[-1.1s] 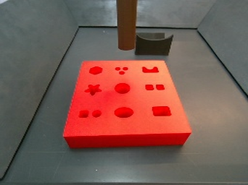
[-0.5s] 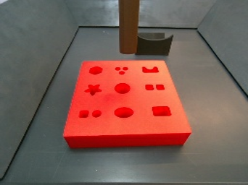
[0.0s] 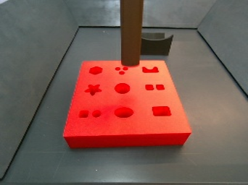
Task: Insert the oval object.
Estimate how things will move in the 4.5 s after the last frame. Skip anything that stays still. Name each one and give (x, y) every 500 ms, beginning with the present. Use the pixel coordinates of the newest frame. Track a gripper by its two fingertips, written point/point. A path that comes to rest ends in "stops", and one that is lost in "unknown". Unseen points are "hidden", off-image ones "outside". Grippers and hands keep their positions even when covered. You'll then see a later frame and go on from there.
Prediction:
brown oval peg: (132, 22) (135, 43) (133, 63) (132, 64) (129, 65) (121, 76) (126, 79) (126, 87) (125, 95) (125, 99)
gripper: outside outside (148, 35)/(119, 35) (147, 38)/(118, 38) (144, 38)/(116, 39) (132, 53)/(104, 53) (138, 56)/(111, 56) (132, 61)/(106, 60) (134, 80)/(111, 79) (136, 84)/(114, 82)

